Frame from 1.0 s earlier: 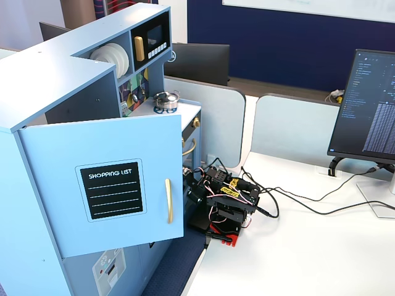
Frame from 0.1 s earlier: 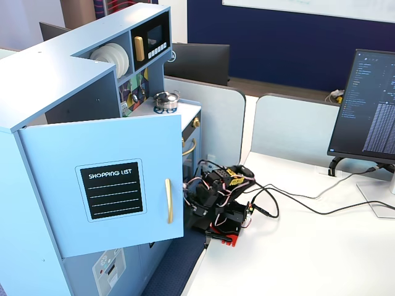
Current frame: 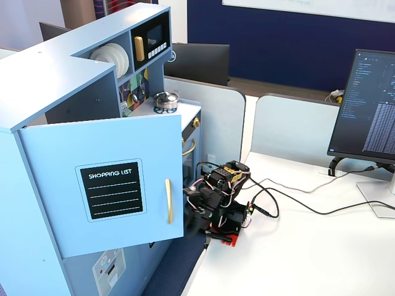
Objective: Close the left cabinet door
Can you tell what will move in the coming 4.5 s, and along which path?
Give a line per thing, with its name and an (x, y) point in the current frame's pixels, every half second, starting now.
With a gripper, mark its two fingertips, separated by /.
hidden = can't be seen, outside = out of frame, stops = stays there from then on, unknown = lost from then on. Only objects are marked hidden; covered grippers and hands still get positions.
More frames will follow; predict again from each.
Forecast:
light blue cabinet door with shopping list: (108, 182) (108, 182) (107, 181) (103, 174) (99, 168) (89, 164) (79, 160) stops
black robot gripper: (183, 232)/(189, 237) (199, 257)/(208, 260) (190, 270)/(201, 273) (164, 251)/(173, 256) (138, 232)/(146, 239) (135, 215)/(141, 222) (131, 198)/(136, 205) (165, 200)/(169, 202) (183, 206)/(186, 209) (184, 205)/(186, 208)

